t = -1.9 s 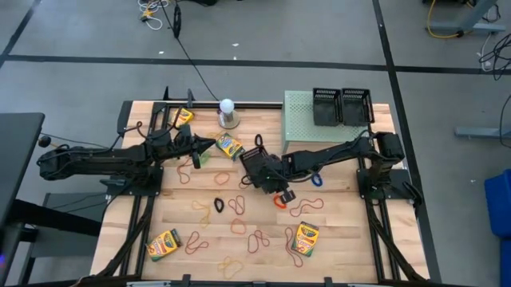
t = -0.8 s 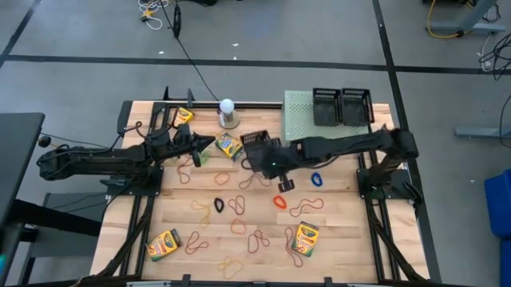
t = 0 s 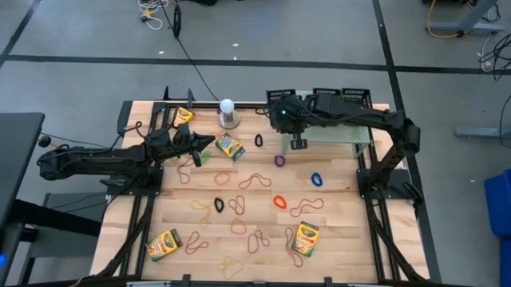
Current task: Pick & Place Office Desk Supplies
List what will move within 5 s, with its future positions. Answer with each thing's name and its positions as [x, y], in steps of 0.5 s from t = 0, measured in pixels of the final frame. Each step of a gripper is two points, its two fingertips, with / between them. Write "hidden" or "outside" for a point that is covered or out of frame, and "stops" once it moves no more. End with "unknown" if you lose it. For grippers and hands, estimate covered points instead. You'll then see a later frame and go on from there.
black plastic basket: [282, 107] [291, 107] [295, 106] stops
robot's left gripper: [215, 137]/[215, 137] [215, 137]/[215, 137] [215, 137]/[215, 137] [215, 137]/[215, 138] [215, 137]/[215, 138] [215, 137]/[215, 137] [215, 137]/[215, 137] [215, 137]/[215, 137] [218, 137]/[218, 137] [232, 142]/[232, 143] [237, 147]/[237, 147]
robot's right gripper: [288, 126]/[288, 126] [296, 124]/[296, 124] [298, 125]/[298, 123] [302, 124]/[302, 117] [308, 118]/[312, 111] [299, 102]/[300, 102] [307, 96]/[308, 96] [308, 93]/[308, 93] [274, 123]/[274, 122] [281, 145]/[281, 144] [281, 147]/[282, 146]

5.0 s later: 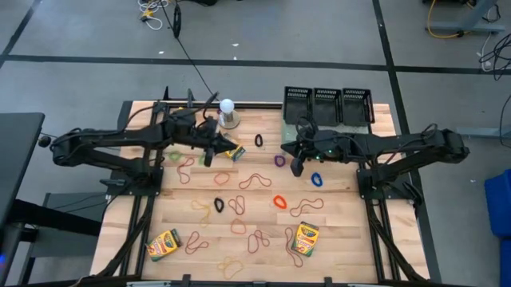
black hair tie: [219, 205] [219, 205] [219, 205] [219, 205] [219, 205] [219, 205] [220, 203] [237, 167] [253, 156] [263, 150] [268, 144]
robot's left gripper: [237, 147]/[237, 147] [229, 158]/[229, 158] [218, 171]/[219, 172] [205, 183]/[207, 187] [214, 193]/[218, 201] [214, 196]/[218, 203] [218, 195]/[218, 195] [234, 160]/[235, 161] [253, 152]/[253, 152] [257, 149]/[257, 149] [256, 145]/[257, 146]
robot's right gripper: [281, 147]/[282, 146] [288, 148]/[288, 147] [301, 146]/[301, 146] [301, 143]/[301, 143] [301, 143]/[301, 142] [302, 145]/[302, 144] [301, 145]/[301, 145] [291, 153]/[291, 152] [270, 161]/[273, 159] [260, 153]/[264, 152] [262, 146]/[263, 146]

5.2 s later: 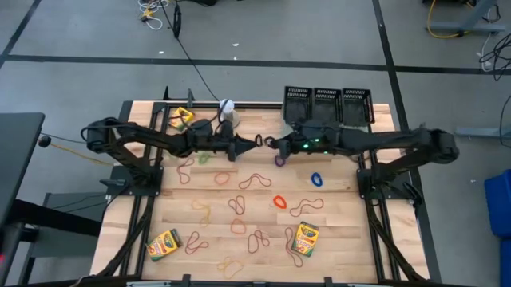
black hair tie: [270, 142] hidden hidden hidden hidden hidden [358, 107] stops
robot's left gripper: [255, 143]/[256, 146] [252, 138]/[252, 141] [252, 141]/[252, 142] [252, 140]/[252, 140] [252, 137]/[252, 137] [244, 143]/[244, 143] [243, 146]/[243, 147] stops
robot's right gripper: [272, 142]/[273, 142] [340, 108]/[341, 108] [356, 99]/[358, 99] [353, 101]/[360, 100] [351, 101]/[356, 100] [326, 128]/[327, 128] [299, 177]/[301, 173] [302, 208]/[302, 200] [305, 208]/[305, 204] [308, 209]/[308, 206] [304, 206]/[304, 206]

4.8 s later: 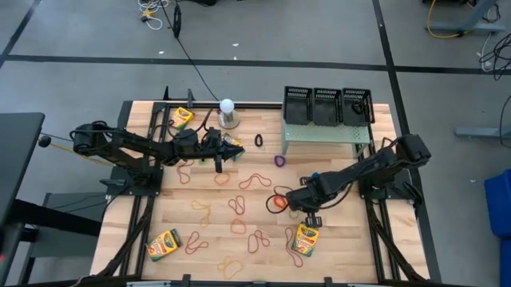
red rubber band: [304, 207] [305, 194] [299, 166] [308, 107] [322, 97] [323, 105] stops
robot's left gripper: [243, 149]/[243, 149] [243, 147]/[243, 148] [243, 146]/[243, 147] [243, 144]/[243, 144] [242, 143]/[243, 143] [242, 143]/[243, 143] [242, 141]/[242, 141] [241, 134]/[241, 135] [244, 132]/[244, 132] [245, 150]/[245, 150] [249, 157]/[249, 157]
robot's right gripper: [305, 209]/[305, 209] [306, 193]/[306, 193] [300, 162]/[300, 162] [309, 96]/[309, 96] [332, 83]/[332, 83] [330, 97]/[332, 96] [327, 94]/[335, 90] [324, 92]/[326, 91] [322, 111]/[322, 111] [309, 152]/[309, 152] [311, 210]/[312, 209]

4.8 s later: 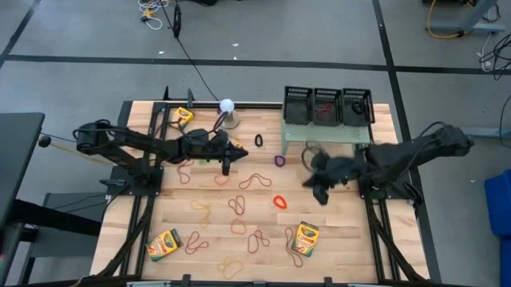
yellow crayon box: [305, 239] [305, 239] [305, 239] [305, 240] [305, 237] [311, 215] [309, 189] [305, 178] stops
robot's right gripper: [303, 188]/[303, 187] [315, 224]/[317, 219] [313, 236]/[316, 227] [308, 237]/[310, 229] [309, 233]/[309, 232] [317, 211]/[317, 211] [314, 181]/[314, 181] [306, 175]/[306, 175] [306, 180]/[306, 176] [307, 182]/[308, 174] [311, 181]/[314, 173]

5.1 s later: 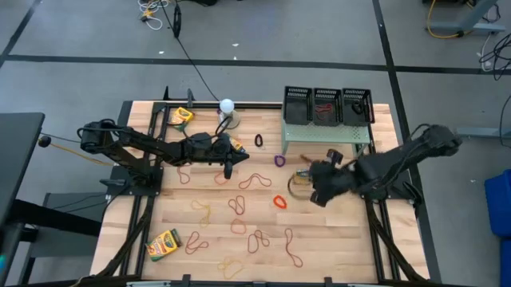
yellow crayon box: [305, 177] [305, 177] [305, 177] [304, 176] [299, 160] [298, 134] [299, 108] [299, 90] [298, 93] stops
robot's right gripper: [309, 179]/[311, 172] [301, 178]/[302, 173] [303, 180]/[304, 169] [302, 180]/[303, 174] [304, 167]/[304, 162] [296, 87]/[298, 82] [302, 87]/[303, 83] [302, 93]/[302, 88] [300, 95]/[300, 90] [300, 95]/[301, 88] [299, 94]/[300, 85]

